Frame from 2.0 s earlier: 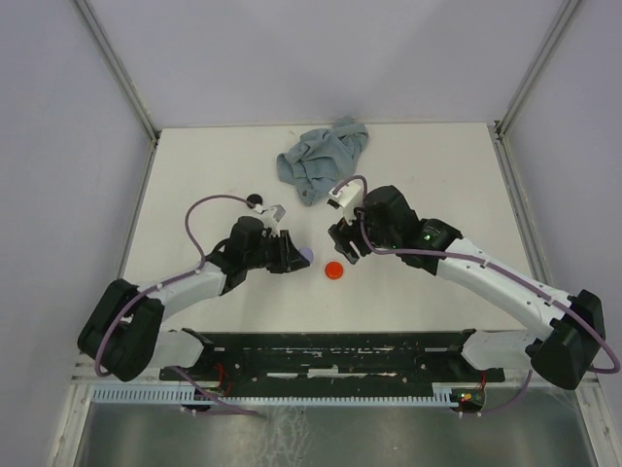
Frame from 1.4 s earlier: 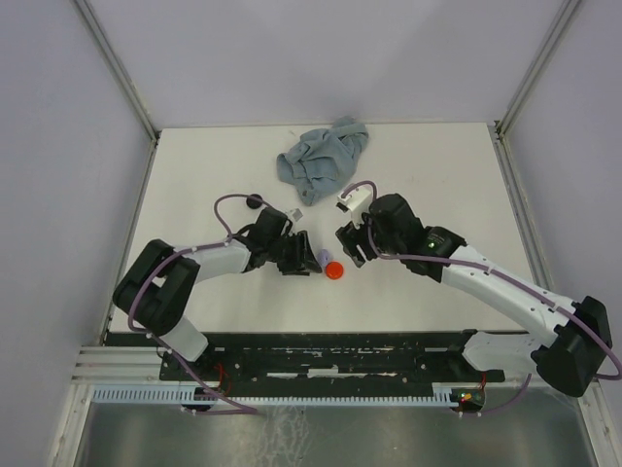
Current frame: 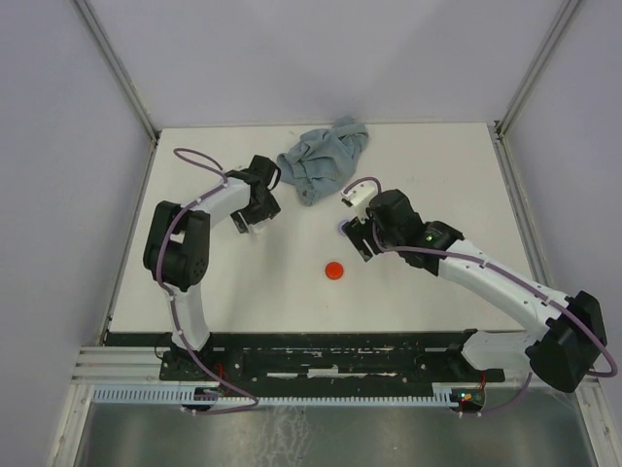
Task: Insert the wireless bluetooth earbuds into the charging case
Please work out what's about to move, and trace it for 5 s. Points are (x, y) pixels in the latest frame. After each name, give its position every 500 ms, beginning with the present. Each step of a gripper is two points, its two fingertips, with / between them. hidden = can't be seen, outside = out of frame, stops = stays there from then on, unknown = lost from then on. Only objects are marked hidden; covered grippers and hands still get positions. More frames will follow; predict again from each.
white earbud case: (259, 228) (259, 228) (271, 234) hidden hidden (313, 226) (315, 227) (318, 226) (318, 221) (319, 216) (320, 212)
robot's left gripper: (248, 231)/(269, 218) (252, 232)/(265, 223) (263, 237)/(279, 235) (288, 226)/(303, 233) (307, 215)/(317, 231) (321, 218)/(328, 237) (323, 220)/(329, 239) (321, 218)/(329, 243) (304, 212)/(318, 237) (316, 216)/(322, 235) (322, 216)/(324, 230)
robot's right gripper: (357, 243)/(377, 224) (357, 243)/(377, 224) (360, 240)/(380, 223) (357, 235)/(377, 225) (339, 225)/(355, 220) (320, 223)/(333, 219) (321, 227)/(327, 225) (325, 227)/(327, 226) (333, 206)/(335, 204) (328, 207)/(329, 204) (328, 213)/(328, 208)

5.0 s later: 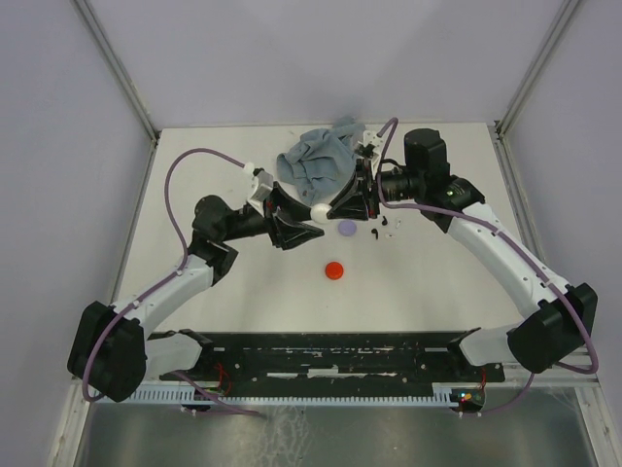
white earbud case: (320, 212) (319, 215) (318, 221) (317, 227) (317, 228) (314, 229) (295, 222) (291, 225) (291, 227) stops
robot's left gripper: (322, 215)/(324, 231) (322, 216)/(323, 229) (323, 221)/(323, 225) (321, 229)/(322, 233) (320, 230)/(321, 235) (317, 234)/(318, 238) (294, 224)/(297, 227) (290, 228)/(292, 231) (291, 232)/(293, 235) stops
robot's right gripper: (328, 212)/(328, 208) (327, 215)/(327, 211) (326, 220)/(326, 215) (324, 228)/(326, 211) (326, 225)/(329, 206) (333, 205)/(343, 188) (371, 226)/(386, 215) (382, 238)/(392, 226) (384, 237)/(391, 227) (387, 240)/(390, 235) (381, 233)/(384, 230)

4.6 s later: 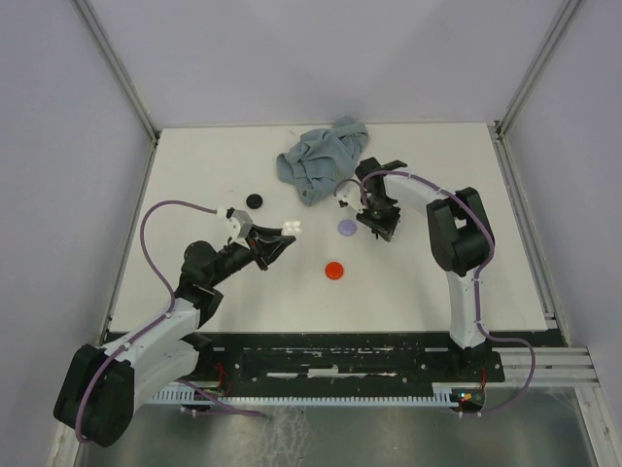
white earbud case: (292, 229) (296, 226) (300, 219) (300, 211) (296, 206) (295, 205) (295, 205) (295, 206) (295, 210) (294, 215) (292, 219)
robot's left gripper: (291, 232)/(294, 235) (296, 232)/(298, 235) (300, 224)/(302, 228) (299, 216)/(302, 220) (297, 210)/(299, 215) (296, 209)/(299, 213) (296, 208)/(299, 213) (297, 209)/(299, 214) (295, 212)/(298, 216) (292, 220)/(294, 224) (291, 227)/(293, 231)
robot's right gripper: (387, 240)/(390, 236) (378, 223)/(381, 221) (348, 199)/(351, 198) (320, 195)/(323, 193) (306, 196)/(308, 195) (297, 201)/(299, 200) (298, 204)/(300, 204) (299, 204)/(305, 203) (307, 206)/(321, 204) (360, 201)/(379, 198) (394, 217)/(410, 216)

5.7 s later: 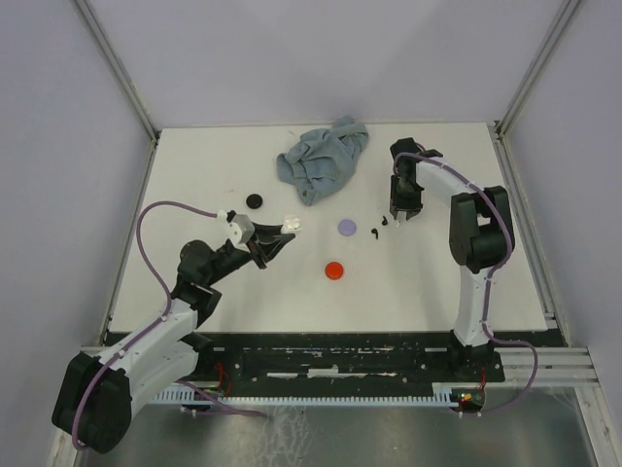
white earbud case: (291, 225) (291, 225) (292, 225) (299, 220) (305, 216) (307, 213) (307, 212) (308, 212) (309, 214) (313, 220) (319, 230)
white earbud: (293, 227) (293, 227) (294, 227) (301, 223) (306, 219) (307, 216) (307, 214) (307, 215) (309, 217) (313, 223) (319, 233)
white earbud: (398, 224) (398, 224) (398, 224) hidden hidden hidden hidden hidden (313, 215) (316, 220) (322, 230)
robot's left gripper: (290, 228)/(293, 232) (290, 228)/(293, 232) (291, 228)/(294, 231) (298, 227)/(300, 231) (305, 219)/(307, 224) (307, 218)/(309, 222) (308, 216)/(309, 221) (309, 215)/(311, 219) (309, 215)/(311, 219) (312, 229)/(313, 234) (318, 234)/(318, 239)
robot's right gripper: (397, 217)/(408, 218) (397, 220)/(404, 221) (401, 225)/(405, 225) (389, 201)/(393, 200) (362, 192)/(366, 190) (321, 203)/(325, 200) (307, 204)/(310, 201) (305, 209)/(308, 206) (304, 220)/(321, 202) (323, 229)/(333, 200) (317, 251)/(316, 222)

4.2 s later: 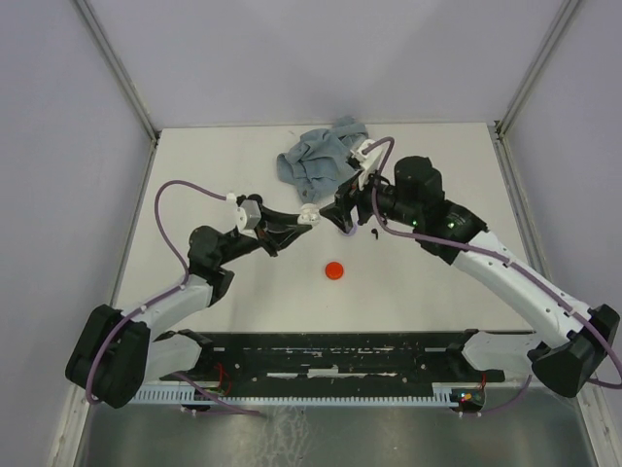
white earbud case: (309, 215) (316, 225) (318, 233) (311, 238) (312, 244) (321, 243) stops
robot's left gripper: (309, 219)/(311, 223) (316, 234)/(317, 239) (317, 233)/(318, 237) (311, 233)/(313, 235) (312, 252)/(315, 251) (317, 247)/(329, 243) (266, 231)/(290, 225) (242, 198)/(266, 191) (247, 204)/(265, 199) (249, 213)/(265, 212) (273, 202)/(288, 211)
robot's right gripper: (320, 211)/(337, 189) (319, 241)/(323, 210) (320, 253)/(318, 224) (334, 241)/(347, 212) (349, 238)/(371, 215) (354, 236)/(378, 214) (358, 234)/(382, 211) (361, 231)/(386, 209) (363, 234)/(389, 211) (365, 231)/(390, 208) (360, 216)/(386, 196)

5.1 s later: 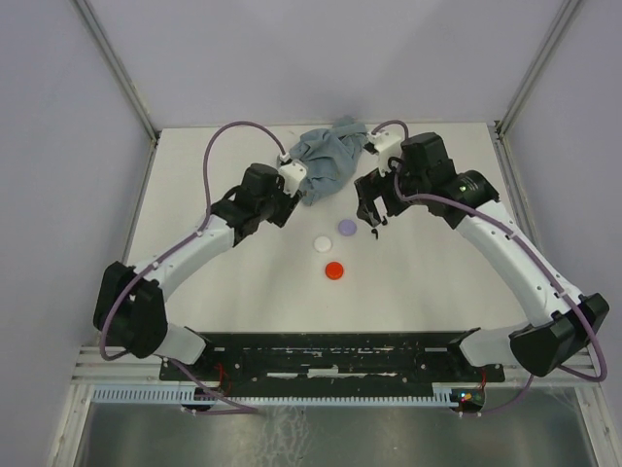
black earbud case: hidden hidden (306, 211) (310, 214) (312, 216) (325, 203) (319, 201) (312, 199) (307, 199) stops
robot's left gripper: (276, 200)/(290, 210) (298, 205)/(305, 223) (312, 210)/(317, 229) (314, 212)/(318, 231) (314, 213)/(319, 232) (305, 205)/(316, 231) (295, 202)/(310, 225) (305, 200)/(311, 215) (310, 204)/(312, 211) (313, 205)/(314, 209) (314, 208)/(315, 212)
robot's right gripper: (359, 213)/(385, 195) (337, 208)/(356, 198) (312, 210)/(325, 203) (313, 222)/(320, 218) (312, 221)/(315, 219) (327, 204)/(330, 202) (323, 201)/(324, 198) (315, 199)/(316, 196) (311, 203)/(311, 199) (310, 205)/(310, 201) (311, 210)/(312, 201)

